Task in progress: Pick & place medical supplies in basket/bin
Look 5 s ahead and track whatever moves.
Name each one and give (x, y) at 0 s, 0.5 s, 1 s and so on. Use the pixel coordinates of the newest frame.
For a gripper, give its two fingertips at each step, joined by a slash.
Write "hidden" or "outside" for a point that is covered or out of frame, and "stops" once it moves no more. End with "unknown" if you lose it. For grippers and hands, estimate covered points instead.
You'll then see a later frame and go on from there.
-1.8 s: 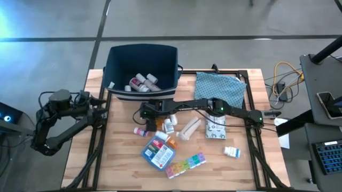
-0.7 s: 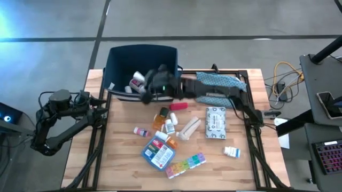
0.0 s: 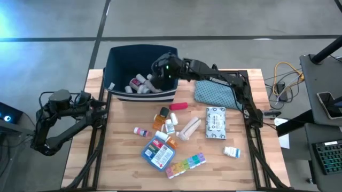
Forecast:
pink bottle with white cap: (141, 132) (141, 132) (141, 132) (141, 132) (141, 132) (141, 132) (141, 132) (142, 114) (143, 93) (144, 71) (158, 75)
robot's left gripper: (108, 105)/(109, 111) (118, 94)/(120, 101) (134, 91)/(134, 99) (135, 116)/(134, 124) (138, 125)/(137, 133) (141, 128)/(139, 136) (142, 130)/(141, 135) (145, 126)/(145, 131) (150, 93)/(153, 98) (138, 66)/(143, 71) (132, 63)/(138, 71)
robot's right gripper: (152, 76)/(159, 70) (165, 83)/(171, 74) (173, 84)/(177, 74) (174, 81)/(179, 72) (176, 82)/(180, 72) (176, 82)/(180, 72) (176, 83)/(180, 73) (177, 85)/(179, 74) (187, 82)/(189, 70) (190, 88)/(192, 77) (185, 103)/(186, 94)

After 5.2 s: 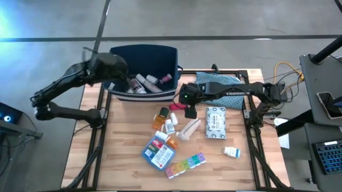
bright pink bandage roll: (178, 106) (178, 106) (178, 106) (178, 108) (178, 106) (170, 79) (157, 69) (167, 87) stops
robot's left gripper: (127, 67)/(133, 75) (119, 70)/(125, 77) (124, 71)/(130, 78) (122, 68)/(129, 74) (115, 71)/(122, 75) (116, 74)/(123, 78) (117, 77)/(123, 84) (128, 73)/(133, 82) (128, 69)/(134, 78) (120, 65)/(126, 72) (115, 61)/(121, 69)
robot's right gripper: (184, 109)/(185, 100) (180, 112)/(180, 104) (179, 112)/(180, 104) (182, 113)/(182, 106) (181, 109)/(181, 107) (168, 83)/(169, 79) (158, 73)/(160, 67) (183, 91)/(182, 82) (203, 119)/(198, 110) (194, 130)/(188, 118) (191, 134)/(187, 122)

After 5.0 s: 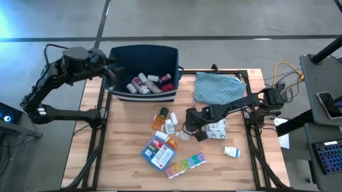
long wrapped beige bandage roll: (190, 129) (186, 124) (176, 100) (162, 66) (160, 73) (159, 81) (158, 86) stops
patterned wipes packet: (216, 123) (216, 123) (216, 123) (216, 123) (216, 123) (216, 123) (215, 123) (212, 122) (209, 122) (205, 123) (199, 125)
robot's left gripper: (115, 61)/(121, 69) (109, 57)/(116, 65) (108, 61)/(115, 68) (106, 65)/(112, 71) (111, 68)/(117, 74) (121, 66)/(127, 72) (126, 66)/(133, 73) (130, 71)/(134, 79) (137, 84)/(137, 90) (141, 102)/(141, 106) (148, 124)/(149, 128)
robot's right gripper: (191, 134)/(187, 122) (188, 130)/(188, 122) (180, 106)/(181, 103) (160, 66)/(163, 62) (157, 65)/(160, 57) (182, 80)/(185, 72) (210, 105)/(217, 101) (219, 119)/(227, 118) (212, 120)/(218, 120) (205, 119)/(211, 118) (199, 122)/(204, 120)

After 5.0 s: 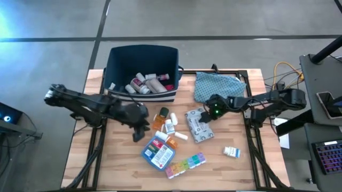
patterned wipes packet: (199, 125) (197, 125) (193, 129) (189, 132) (187, 134) (174, 109) (163, 88) (158, 82) (154, 80) stops
slim white tube: (182, 136) (182, 136) hidden (176, 140) stops
robot's left gripper: (148, 124)/(149, 128) (172, 125)/(172, 129) (185, 133)/(186, 136) (187, 129)/(188, 132) (182, 123)/(183, 127) (169, 103)/(171, 107) (146, 99)/(148, 103) (129, 113)/(132, 117) (124, 109)/(126, 112) (125, 109)/(128, 112) (129, 116)/(131, 119)
robot's right gripper: (199, 122)/(204, 120) (197, 121)/(201, 119) (194, 123)/(198, 121) (190, 130)/(193, 127) (189, 129)/(190, 127) (185, 122)/(185, 122) (169, 74)/(169, 74) (157, 62)/(159, 60) (180, 89)/(182, 81) (216, 128)/(218, 118) (226, 154)/(228, 144)

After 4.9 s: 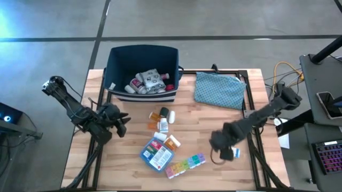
white bottle with blue label: (232, 152) hidden (232, 153) (229, 151) (208, 123) (170, 74) (159, 87) (157, 92) stops
robot's left gripper: (128, 114)/(130, 117) (130, 117)/(132, 120) (130, 117)/(132, 120) (130, 117)/(133, 120) (130, 117)/(132, 119) (129, 116)/(131, 119) (129, 116)/(131, 119) (129, 119)/(131, 123) (129, 124)/(131, 128) (128, 128)/(129, 131) (126, 128)/(127, 131)
robot's right gripper: (224, 151)/(225, 141) (229, 157)/(231, 145) (230, 159)/(233, 147) (228, 153)/(232, 145) (204, 132)/(208, 128) (165, 77)/(169, 73) (154, 76)/(159, 67) (183, 99)/(184, 88) (192, 115)/(192, 104) (180, 122)/(183, 112) (170, 124)/(177, 118)

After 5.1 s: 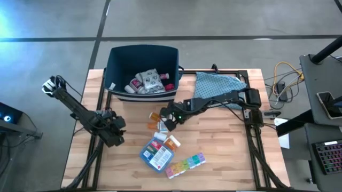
small white gauze roll: (172, 117) (172, 117) hidden hidden hidden (166, 85) (147, 73) hidden hidden hidden hidden
robot's left gripper: (125, 127)/(126, 131) (123, 125)/(124, 129) (123, 125)/(124, 128) (124, 123)/(125, 127) (125, 124)/(127, 127) (128, 125)/(130, 128) (129, 124)/(131, 126) (134, 125)/(135, 129) (145, 120)/(146, 126) (149, 124)/(149, 133) (151, 125)/(151, 133)
robot's right gripper: (169, 125)/(176, 120) (170, 117)/(179, 116) (171, 118)/(180, 115) (177, 119)/(180, 117) (181, 116)/(182, 116) (165, 91)/(166, 90) (149, 77)/(152, 72) (165, 88)/(168, 76) (188, 100)/(193, 90) (190, 101)/(194, 91) (192, 104)/(196, 94)

